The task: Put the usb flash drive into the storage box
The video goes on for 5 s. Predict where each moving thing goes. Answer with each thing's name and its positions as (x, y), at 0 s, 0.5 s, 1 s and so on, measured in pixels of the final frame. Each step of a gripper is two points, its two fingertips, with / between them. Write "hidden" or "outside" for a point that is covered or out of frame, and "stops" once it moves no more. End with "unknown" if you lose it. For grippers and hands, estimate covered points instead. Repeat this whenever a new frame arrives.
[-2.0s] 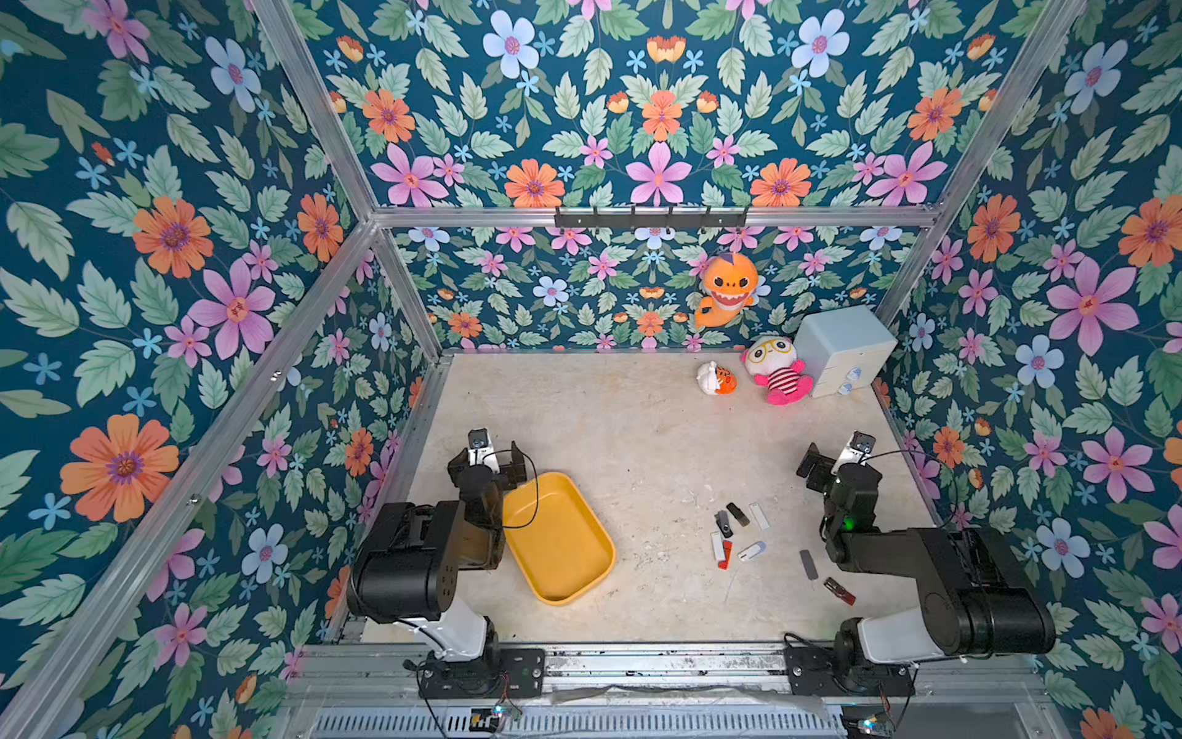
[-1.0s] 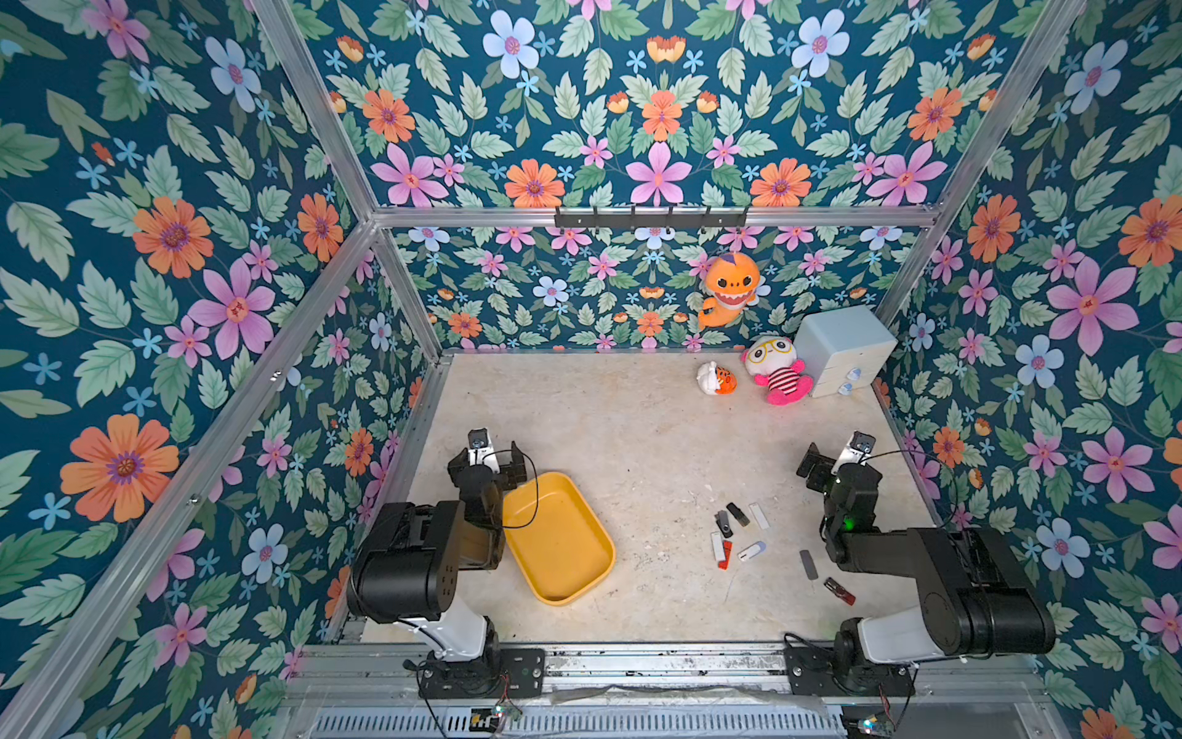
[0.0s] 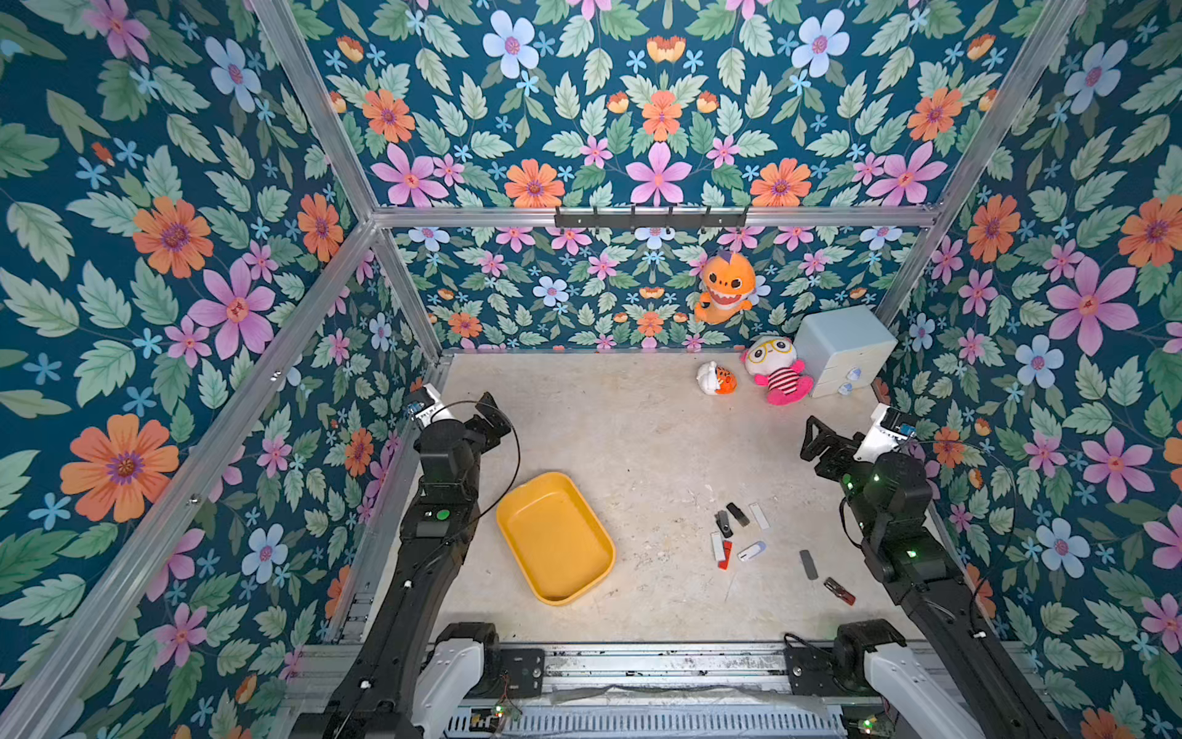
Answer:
left gripper: (432, 403)/(488, 394) (469, 458)/(510, 453) (495, 479)/(519, 471) (500, 479)/(522, 471) (503, 480)/(526, 473) (506, 480)/(528, 473) (508, 480)/(530, 475) (508, 480)/(530, 475) (507, 479)/(529, 474) (502, 479)/(524, 471) (496, 478)/(519, 471)
right gripper: (811, 418)/(864, 434) (802, 475)/(842, 484) (798, 528)/(837, 539) (795, 549)/(831, 554) (793, 558)/(823, 562) (788, 557)/(817, 561) (792, 559)/(812, 561) (789, 558)/(803, 558) (761, 532)/(774, 532) (658, 497)/(671, 497) (559, 497)/(572, 497)

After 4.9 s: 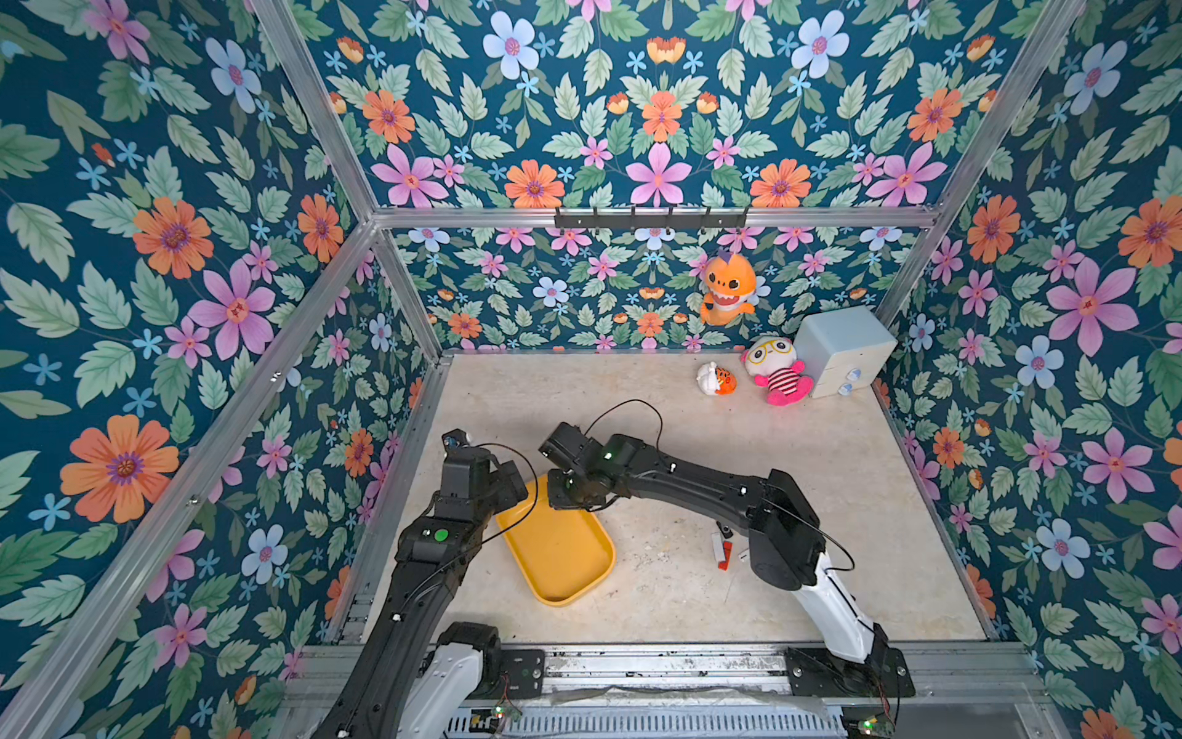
yellow storage box: (556, 538) (574, 517) (584, 510) stops
left gripper: (497, 479)/(519, 471) (495, 477)/(517, 469) (497, 477)/(519, 469) (495, 475)/(518, 468) (534, 482)/(556, 477) (611, 503)/(633, 500) (709, 536)/(731, 536) (708, 545)/(728, 545) (710, 547)/(724, 547) (711, 544)/(722, 544) (637, 499)/(648, 501)
right gripper: (554, 499)/(567, 499) (580, 490)/(593, 491) (569, 486)/(582, 488) (563, 485)/(582, 488) (677, 496)/(697, 500) (775, 511)/(794, 515) (787, 523)/(805, 527) stops

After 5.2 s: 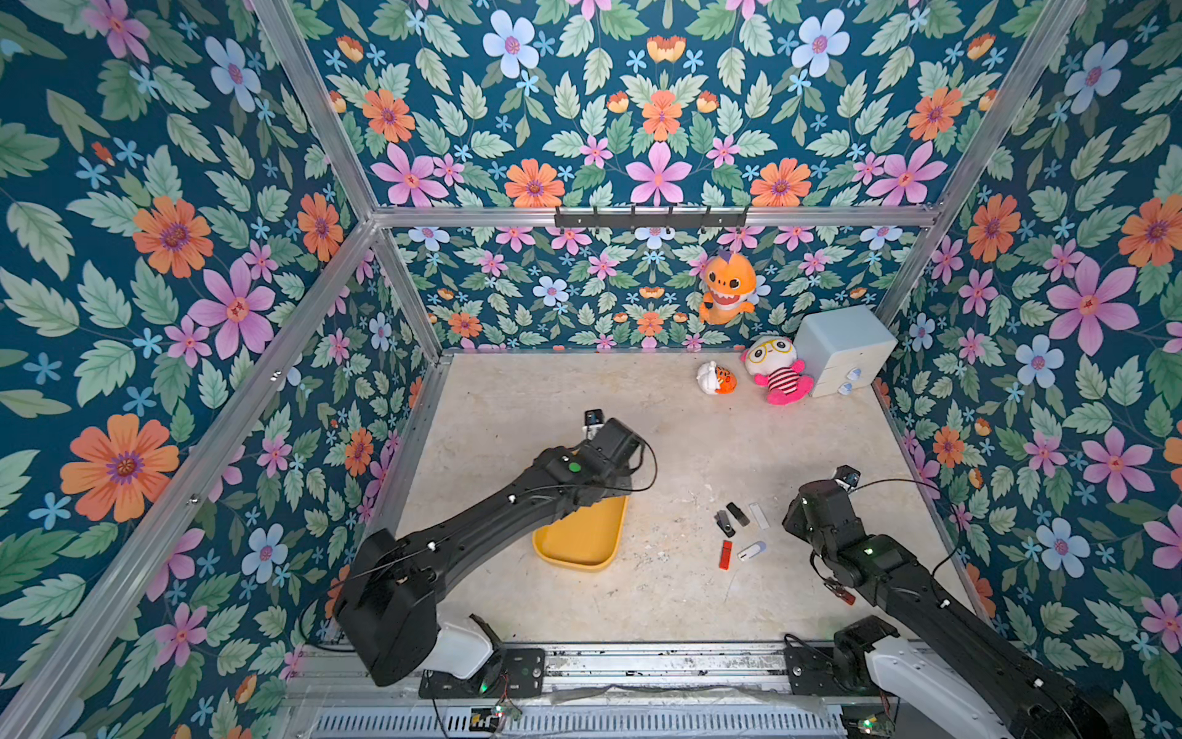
left gripper: (600, 479)/(611, 480) (584, 486)/(595, 488) (581, 485)/(595, 487) (580, 477)/(599, 480) (565, 499)/(585, 501) (563, 503)/(584, 504) (561, 503)/(582, 504) (560, 503)/(580, 504) (558, 501)/(578, 503) (537, 492)/(558, 494) (527, 490)/(547, 491)
right gripper: (785, 523)/(803, 527) (785, 523)/(803, 527) (783, 522)/(801, 526) (778, 521)/(797, 525) (759, 519)/(779, 521) (754, 521)/(774, 519) (750, 517)/(770, 514) (751, 516)/(764, 512) (742, 504)/(754, 501) (621, 494)/(632, 493) (590, 491)/(601, 492)

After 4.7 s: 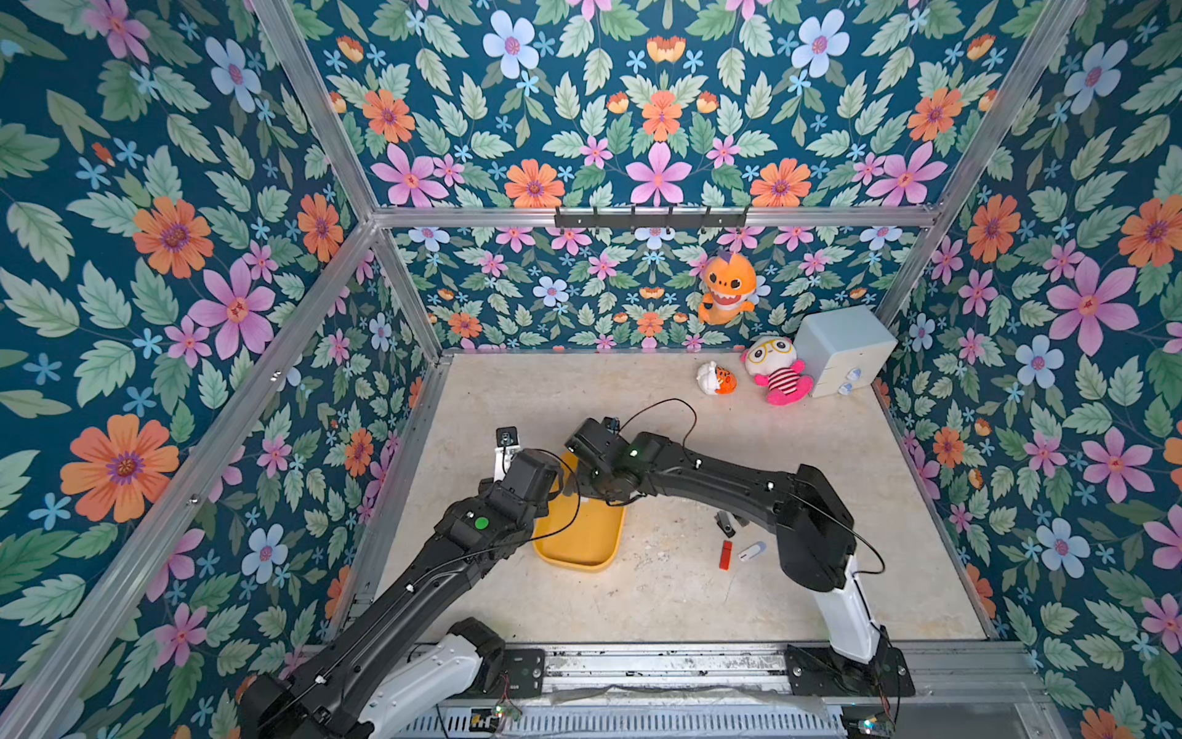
left gripper: (528, 490)/(549, 491) (526, 490)/(547, 491) (527, 491)/(548, 492) (529, 493)/(550, 495) (604, 508)/(623, 512) (695, 532)/(714, 538) (719, 550)/(738, 555) (718, 554)/(735, 558) (720, 553)/(731, 557) (717, 550)/(728, 553) (661, 504)/(672, 508)
right gripper: (582, 490)/(593, 490) (595, 491)/(606, 493) (595, 484)/(611, 486) (618, 477)/(638, 481) (750, 504)/(770, 508) (795, 527)/(814, 530) stops

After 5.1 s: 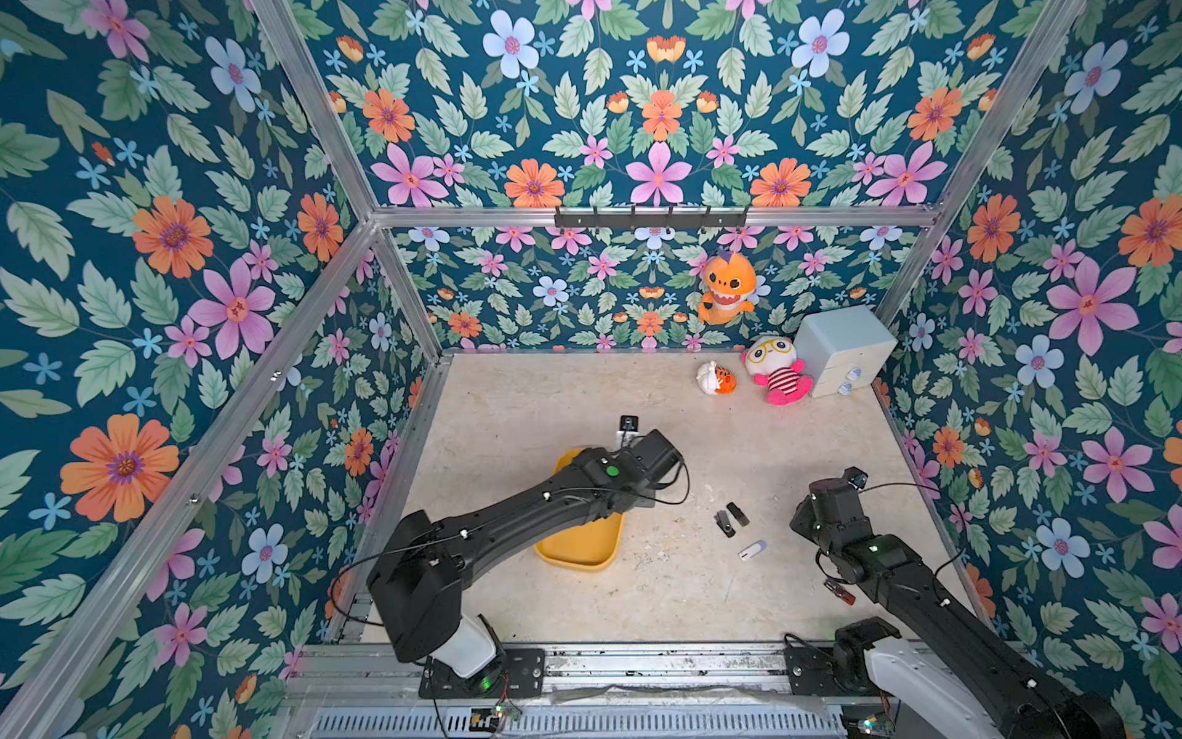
left gripper: (641, 488)/(652, 491) (597, 493)/(608, 497) (607, 497)/(618, 501) (611, 498)/(624, 502) (607, 487)/(626, 490) (589, 490)/(609, 493) (573, 503)/(592, 508) (566, 508)/(584, 514) (563, 508)/(582, 514) (561, 508)/(580, 514) (549, 505)/(568, 510)
right gripper: (794, 525)/(813, 528) (792, 525)/(811, 528) (791, 525)/(809, 528) (790, 525)/(809, 528) (789, 523)/(808, 527) (761, 512)/(779, 514) (741, 516)/(761, 512) (732, 517)/(750, 511) (730, 515)/(744, 510) (731, 512)/(742, 506) (634, 498)/(645, 496)

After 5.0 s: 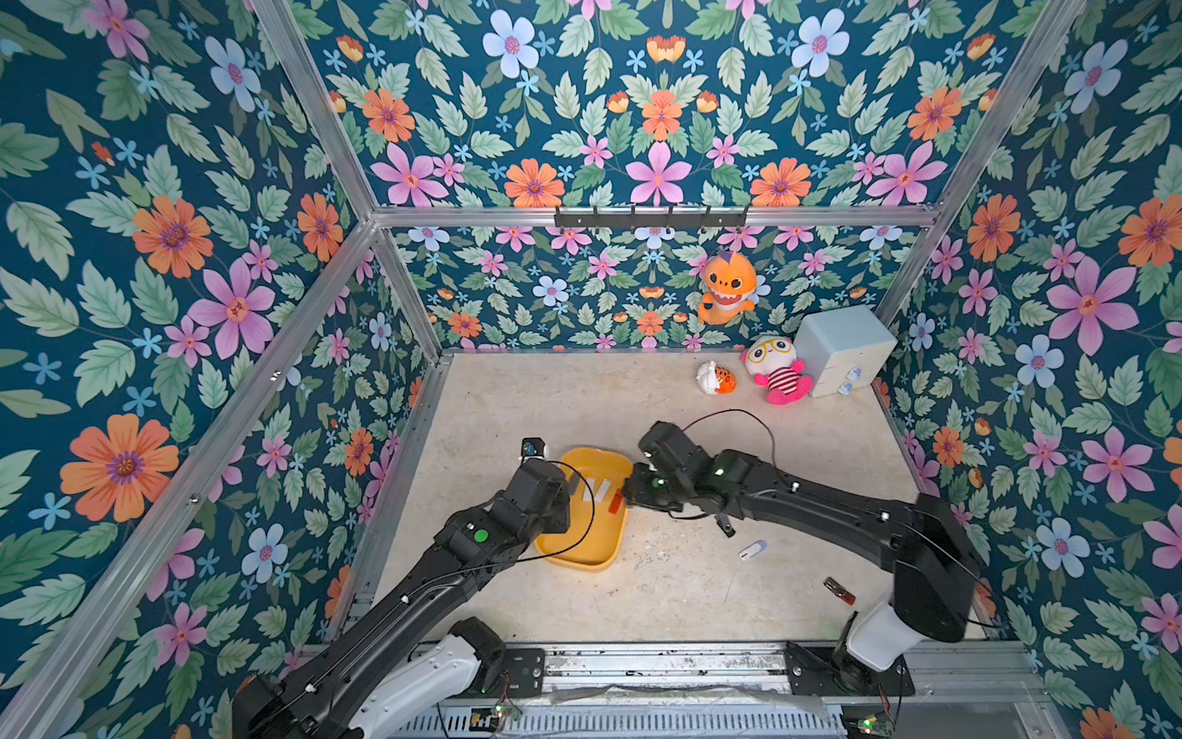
left gripper: (549, 504)/(567, 510) (526, 504)/(547, 508) (528, 506)/(549, 510) (530, 506)/(550, 510) (598, 509)/(618, 514) (675, 515)/(693, 520) (707, 521)/(726, 526) (720, 521)/(736, 527) (711, 526)/(723, 532) (702, 523)/(715, 527) (698, 520)/(711, 524)
right gripper: (628, 497)/(639, 495) (560, 508)/(571, 510) (554, 517)/(567, 521) (611, 490)/(628, 493) (716, 506)/(735, 510) (791, 530)/(810, 534) stops

